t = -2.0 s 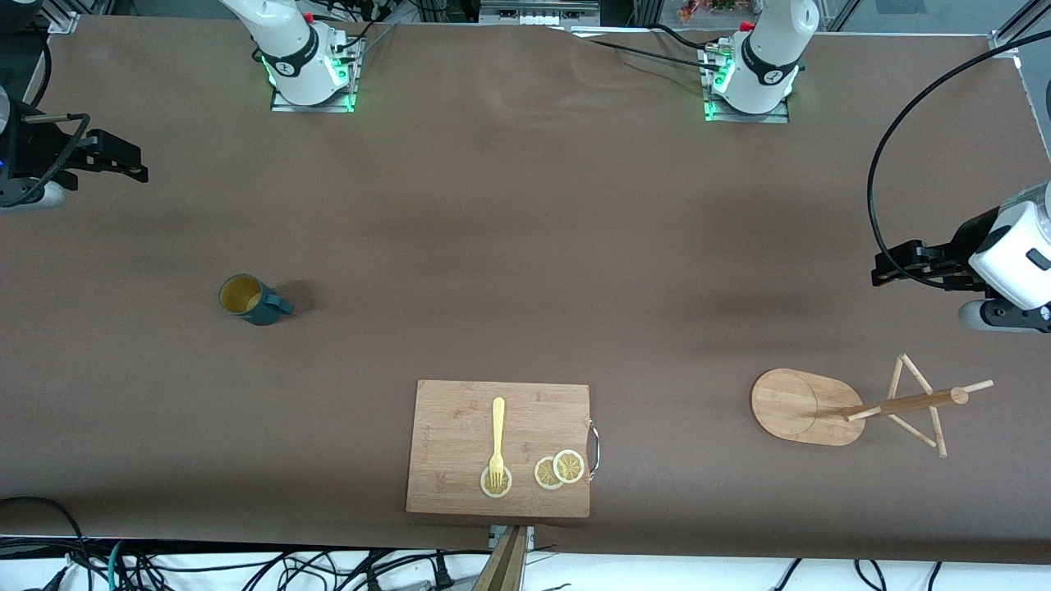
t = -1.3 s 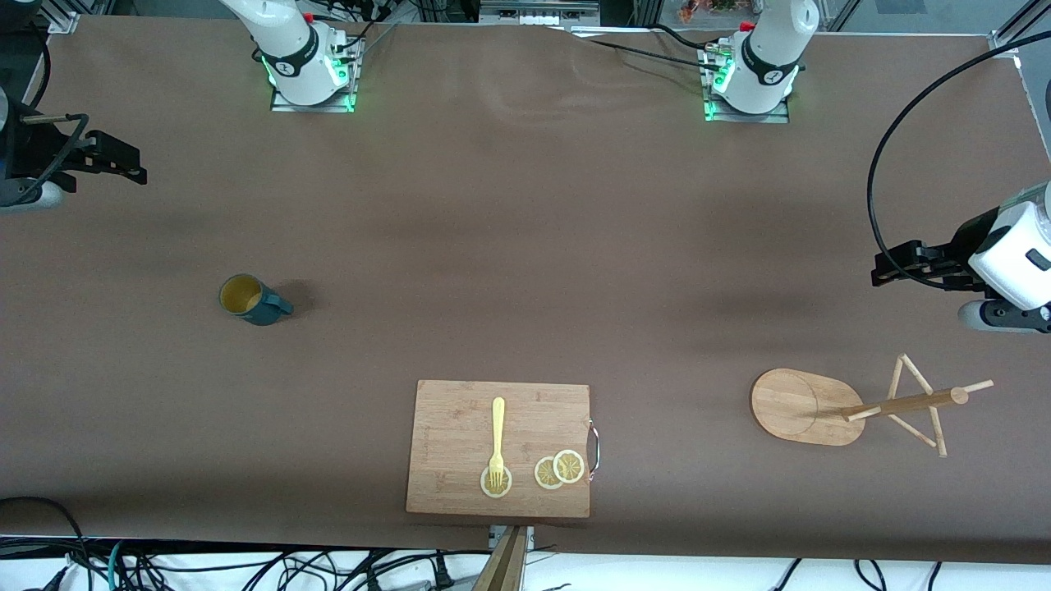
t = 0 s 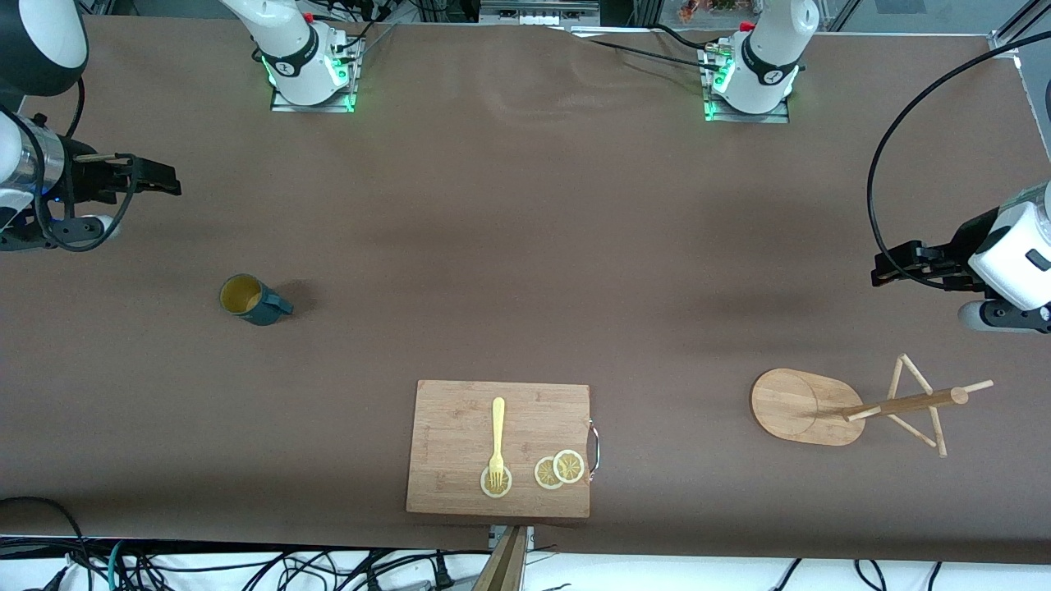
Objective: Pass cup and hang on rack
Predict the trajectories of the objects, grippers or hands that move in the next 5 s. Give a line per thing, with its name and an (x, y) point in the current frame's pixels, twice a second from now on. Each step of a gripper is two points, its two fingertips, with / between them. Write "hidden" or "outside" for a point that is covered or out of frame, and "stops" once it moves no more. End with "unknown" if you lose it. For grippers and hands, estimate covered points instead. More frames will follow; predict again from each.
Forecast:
teal cup with yellow interior: (253, 300) (253, 300) (253, 300) (253, 300) (253, 300) (253, 300) (253, 300) (295, 298) (370, 292) (468, 276) (565, 255)
robot's left gripper: (876, 279)/(941, 282) (876, 279)/(941, 282) (876, 279)/(941, 282) (876, 279)/(941, 282) (876, 279)/(941, 282) (877, 279)/(942, 282) (876, 279)/(942, 283) (870, 282)/(934, 285) (880, 283)/(944, 285) (883, 281)/(947, 283) (859, 265)/(915, 274)
robot's right gripper: (116, 197)/(175, 189) (84, 224)/(148, 220) (92, 250)/(152, 247) (136, 275)/(190, 271) (179, 291)/(227, 287) (197, 297)/(239, 293) (218, 297)/(226, 297) (220, 298)/(222, 297) (270, 296)/(273, 295) (433, 278)/(435, 277) (547, 253)/(549, 253)

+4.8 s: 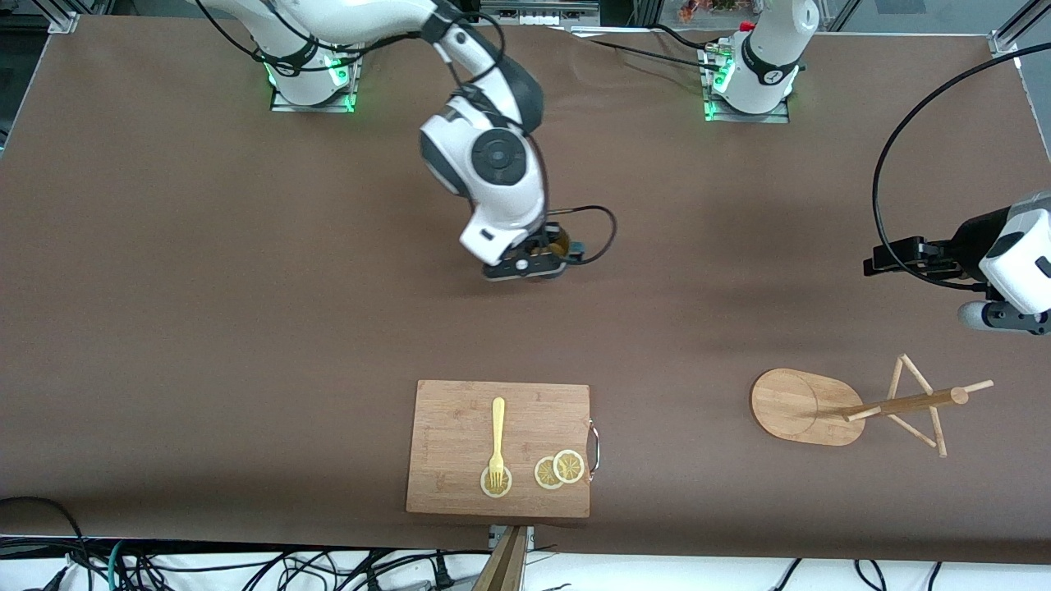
robot's left gripper: (868, 268)/(925, 273) (839, 254)/(892, 271) (796, 225)/(828, 264) (763, 223)/(776, 273) (715, 232)/(719, 280) (673, 219)/(672, 265) (642, 226)/(642, 269) (620, 243)/(622, 283) (605, 253)/(607, 293) (593, 247)/(594, 286) (587, 247)/(588, 282)
robot's right gripper: (522, 253)/(524, 252) (546, 262)/(548, 262) (540, 264)/(562, 262) (490, 249)/(540, 247) (349, 231)/(410, 235) (197, 268)/(260, 272) (121, 286)/(183, 286) (102, 266)/(161, 259) (107, 232)/(166, 225) (88, 236)/(151, 228) (92, 215)/(154, 205)

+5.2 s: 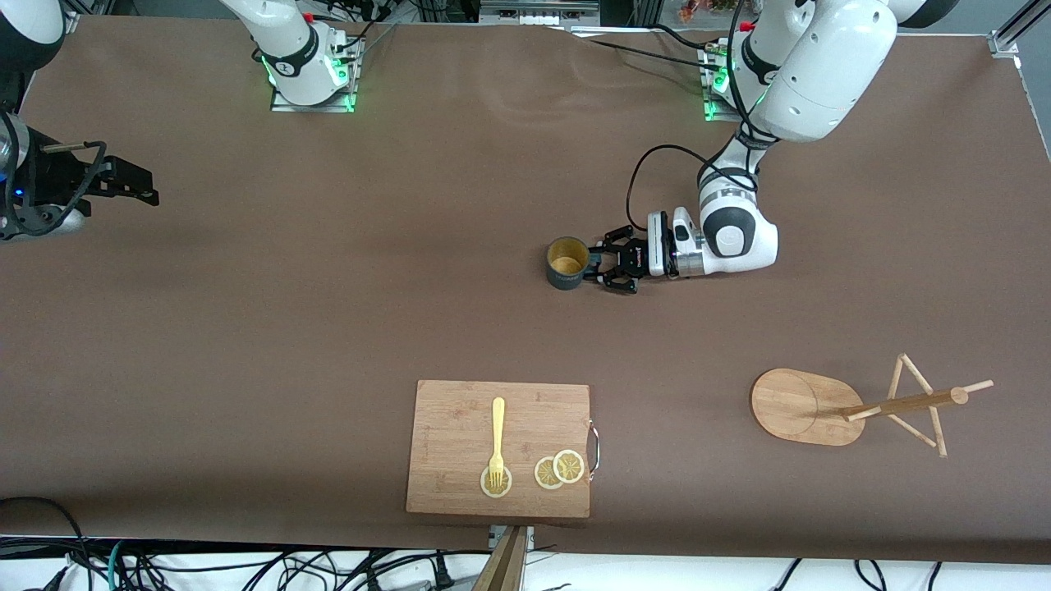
teal cup with yellow interior: (568, 263) (579, 274) (612, 286) (705, 291) (775, 300) (837, 311) (877, 324) (884, 340) (891, 356) (893, 365) (893, 366)
robot's left gripper: (584, 253)/(585, 278) (590, 272)/(591, 281) (620, 277)/(621, 287) (713, 266)/(713, 275) (798, 266)/(792, 271) (861, 282)/(850, 285) (885, 292)/(873, 294) (890, 311)/(878, 312) (891, 329)/(878, 329) (906, 334)/(893, 335) (929, 332)/(888, 336)
robot's right gripper: (92, 209)/(154, 200) (94, 207)/(160, 194) (88, 210)/(153, 198) (81, 215)/(147, 203) (79, 226)/(144, 215) stops

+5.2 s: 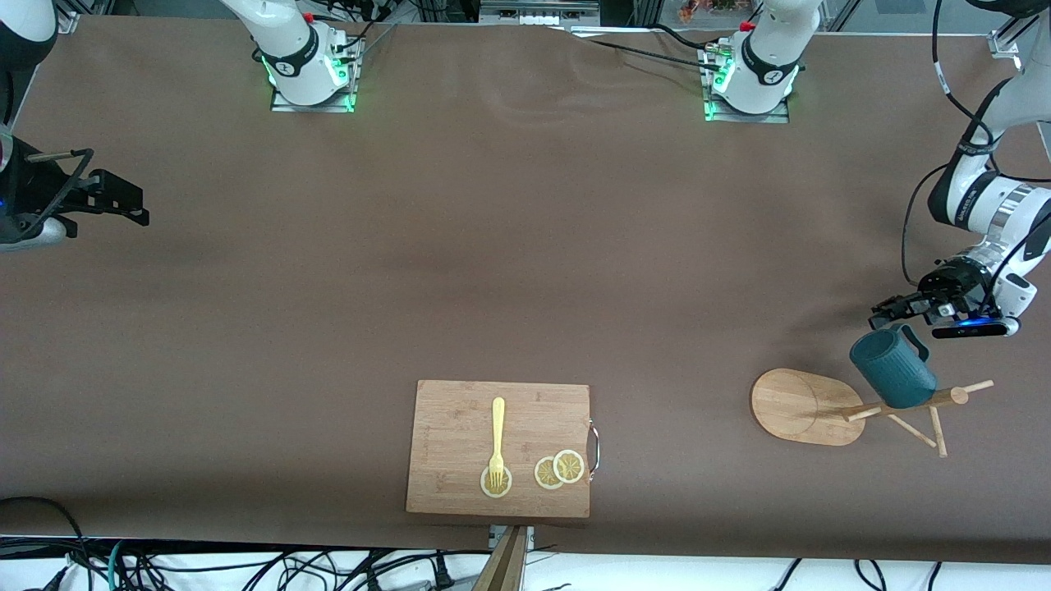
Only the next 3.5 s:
robot's left gripper: (926, 321)/(875, 326) (891, 275)/(855, 280) (903, 237)/(891, 253) (885, 244)/(905, 265) (880, 270)/(926, 293) (903, 264)/(965, 279) (903, 192)/(969, 203) (893, 187)/(958, 194)

